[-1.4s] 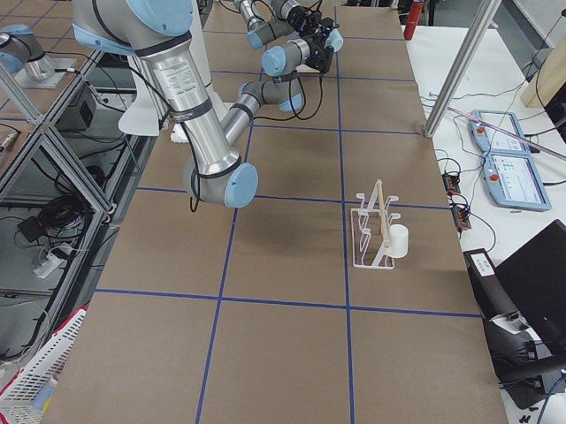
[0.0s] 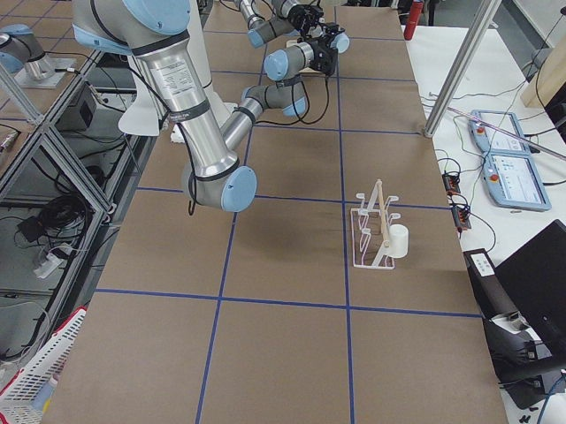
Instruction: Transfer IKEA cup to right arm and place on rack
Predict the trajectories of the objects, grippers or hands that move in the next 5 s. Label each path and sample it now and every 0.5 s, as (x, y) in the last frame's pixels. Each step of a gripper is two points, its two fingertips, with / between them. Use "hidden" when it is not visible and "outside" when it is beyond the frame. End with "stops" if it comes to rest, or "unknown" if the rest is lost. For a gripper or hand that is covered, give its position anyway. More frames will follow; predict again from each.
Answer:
light blue cup: (339, 42) (355, 59) (371, 76) (390, 97) (413, 124) (422, 141) (429, 163) (426, 190) (420, 197) (416, 200) (412, 202)
robot's left gripper: (316, 51)/(325, 29) (318, 46)/(322, 27) (319, 37)/(323, 28) (317, 26)/(320, 26) (306, 22)/(307, 25) (301, 26)/(301, 31) stops
robot's right gripper: (342, 30)/(338, 49) (361, 49)/(359, 69) (378, 72)/(377, 91) (397, 89)/(395, 107) (419, 116)/(418, 130) (432, 138)/(431, 150) (438, 162)/(437, 172) (434, 187)/(432, 197) (429, 195)/(428, 205) (424, 196)/(422, 205) (420, 197)/(419, 207)

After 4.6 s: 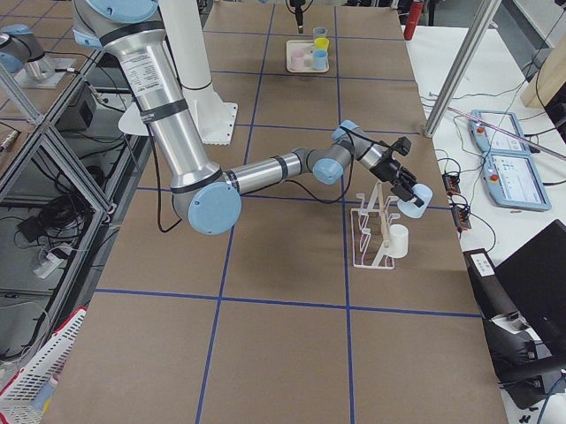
light blue cup: (415, 201) (411, 202) (407, 203) (403, 204) (401, 206) (400, 209) (400, 211) (400, 214) (399, 216) (397, 218) (396, 220)
robot's right gripper: (423, 195)/(421, 205) (420, 197)/(418, 207) (414, 198)/(413, 208) (410, 198)/(409, 208) (408, 200)/(407, 209) (407, 204)/(406, 213) (406, 208)/(405, 217) (405, 210)/(403, 220) (404, 207)/(402, 219) (408, 204)/(406, 217) (421, 194)/(418, 208)

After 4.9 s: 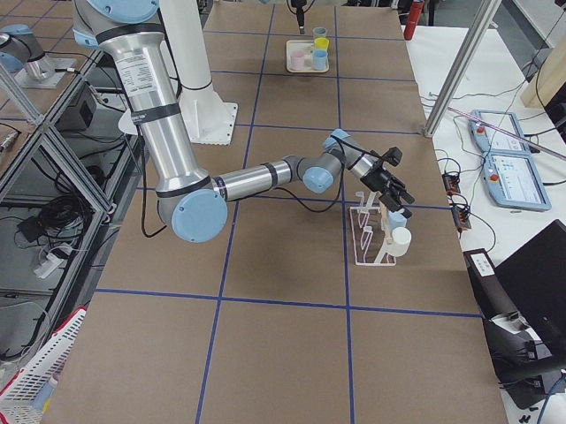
pink cup: (298, 59) (298, 59) (298, 59) hidden hidden hidden hidden hidden hidden (312, 28) (321, 25)
robot's left gripper: (301, 29)/(302, 34) (301, 29)/(302, 34) (301, 29)/(301, 35) (300, 36)/(301, 42) (297, 41)/(297, 48) (297, 46)/(297, 53) (297, 49)/(297, 55) (296, 54)/(296, 55) (298, 36)/(298, 36) (307, 24)/(307, 24) (323, 19)/(323, 19)
robot's right gripper: (417, 199)/(414, 213) (429, 167)/(425, 184) (427, 125)/(422, 148) (413, 93)/(407, 120) (402, 76)/(396, 104) (399, 69)/(393, 98) (398, 69)/(392, 98) (395, 69)/(390, 98) (395, 69)/(389, 98) (387, 64)/(382, 93) (366, 55)/(360, 83)

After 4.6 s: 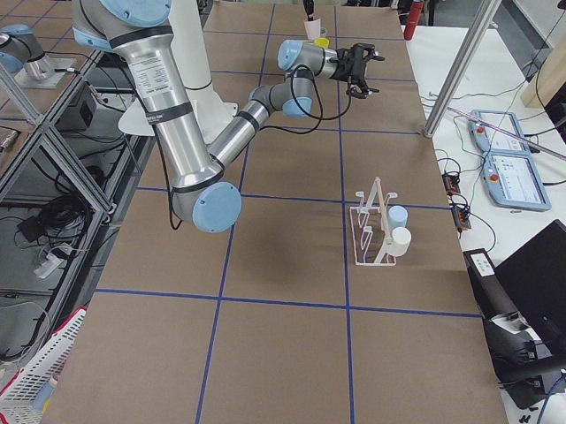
pink cup: (312, 28) (322, 25) (333, 21) (341, 19) (337, 25) (333, 32) (330, 37) (328, 41) (327, 44) stops
robot's left gripper: (310, 23)/(310, 24) (324, 19)/(325, 18) (336, 17)/(337, 17) (336, 24)/(336, 23) (328, 30)/(328, 29) (326, 38)/(326, 37) (322, 45)/(323, 44) (320, 46)/(321, 46) (319, 48)/(319, 47) (318, 49)/(318, 49) (316, 51)/(316, 50)
robot's right gripper: (384, 62)/(379, 91) (361, 54)/(356, 81) (342, 39)/(336, 66) (332, 29)/(326, 55) (331, 29)/(324, 54) (332, 33)/(325, 57) stops

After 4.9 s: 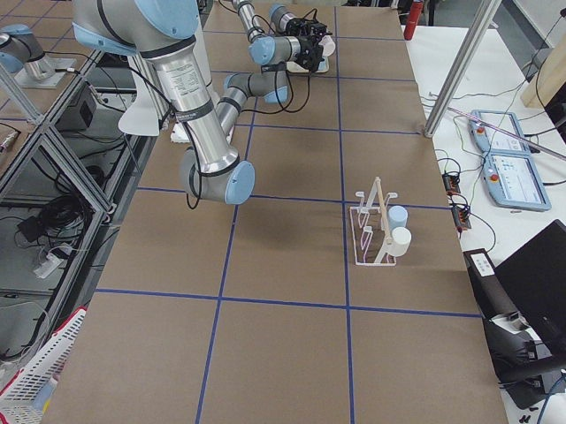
pink cup: (325, 45) (325, 45) (324, 46) (324, 45) (330, 48) (350, 60) (370, 72) (388, 97) (403, 127) (410, 145) (412, 157)
robot's left gripper: (316, 51)/(316, 50) (315, 51)/(315, 51) (314, 52)/(314, 51) (311, 58)/(315, 44) (309, 61)/(315, 39) (314, 57)/(319, 35) (325, 56)/(328, 38) (337, 45)/(339, 38) (336, 36)/(337, 35) (331, 31)/(332, 32) (329, 31)/(330, 32)
robot's right gripper: (330, 34)/(323, 58) (330, 35)/(323, 58) (330, 35)/(323, 58) (330, 38)/(325, 55) (332, 36)/(327, 53) (351, 44)/(347, 63) (377, 64)/(373, 82) (395, 89)/(392, 105) (417, 123)/(414, 137) (426, 141)/(422, 153) (429, 153)/(424, 163)

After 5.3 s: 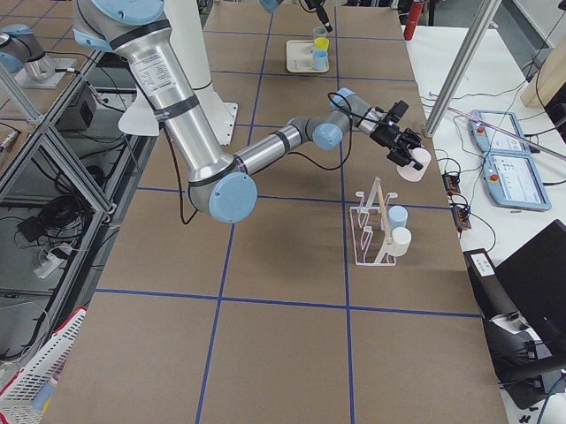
pink cup: (414, 164) (410, 172) (406, 179) (404, 183) (401, 187) (399, 190) (396, 192) (393, 195) (392, 198) stops
robot's left gripper: (329, 31)/(330, 32) (329, 31)/(330, 32) (327, 29)/(328, 32) (325, 23)/(325, 28) (326, 21)/(325, 27) (326, 21)/(325, 27) (326, 20)/(325, 26) (326, 20)/(326, 26) (326, 20)/(325, 26) (327, 17)/(326, 23) (326, 12)/(325, 19)
robot's right gripper: (427, 157)/(421, 169) (420, 167)/(413, 179) (419, 172)/(411, 184) (417, 176)/(409, 188) (413, 179)/(406, 191) (410, 184)/(403, 196) (408, 185)/(401, 196) (405, 185)/(398, 196) (404, 180)/(395, 195) (409, 158)/(400, 175) (405, 132)/(395, 154)

